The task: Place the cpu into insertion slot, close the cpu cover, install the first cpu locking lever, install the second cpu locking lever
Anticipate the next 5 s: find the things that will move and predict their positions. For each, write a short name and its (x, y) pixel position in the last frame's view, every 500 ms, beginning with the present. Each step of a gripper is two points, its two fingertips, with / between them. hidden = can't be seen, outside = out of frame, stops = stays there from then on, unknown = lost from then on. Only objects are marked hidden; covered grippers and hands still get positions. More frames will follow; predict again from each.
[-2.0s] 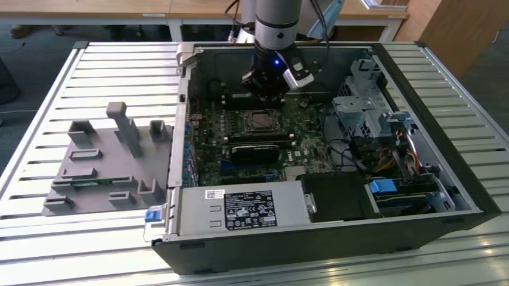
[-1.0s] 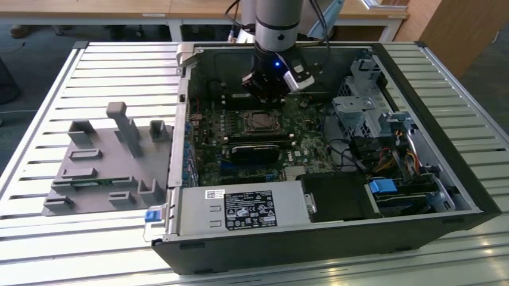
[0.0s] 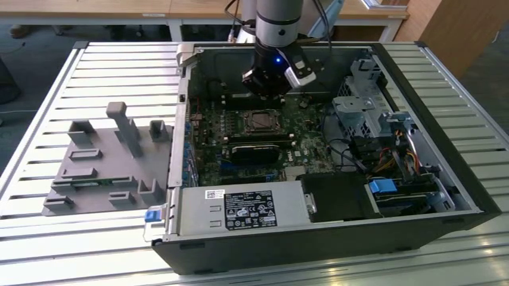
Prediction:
gripper: (267, 110)/(267, 110) (268, 107)/(267, 107) (268, 105)/(267, 105) (268, 106)/(268, 106) (268, 107)/(268, 107) (269, 110)/(268, 110) (269, 113)/(269, 113) (270, 115)/(269, 115) (270, 117)/(270, 117) stops

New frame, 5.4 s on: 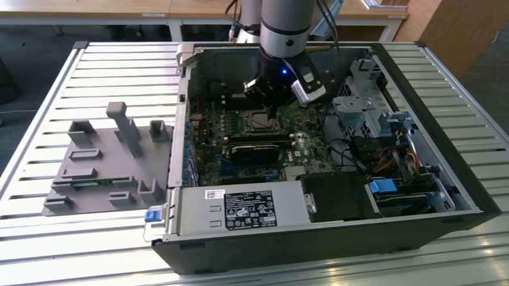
gripper: (271, 120)/(271, 120) (271, 122)/(271, 122) (272, 125)/(271, 125) (271, 127)/(271, 127) (269, 127)/(269, 127) (268, 129)/(268, 129) (266, 129)/(266, 129) (265, 129)/(265, 129) stops

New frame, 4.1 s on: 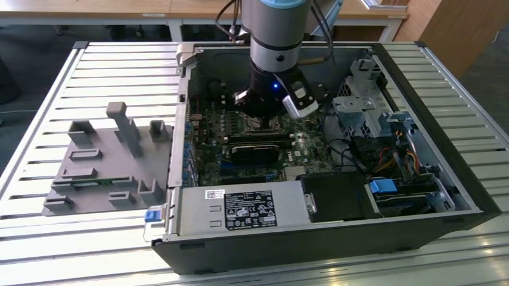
gripper: (264, 130)/(263, 130) (262, 130)/(262, 130) (262, 130)/(262, 130) (260, 131)/(260, 131) (258, 132)/(258, 132) (258, 134)/(257, 134) (257, 134)/(257, 134) (255, 134)/(255, 134) (252, 134)/(252, 134) stops

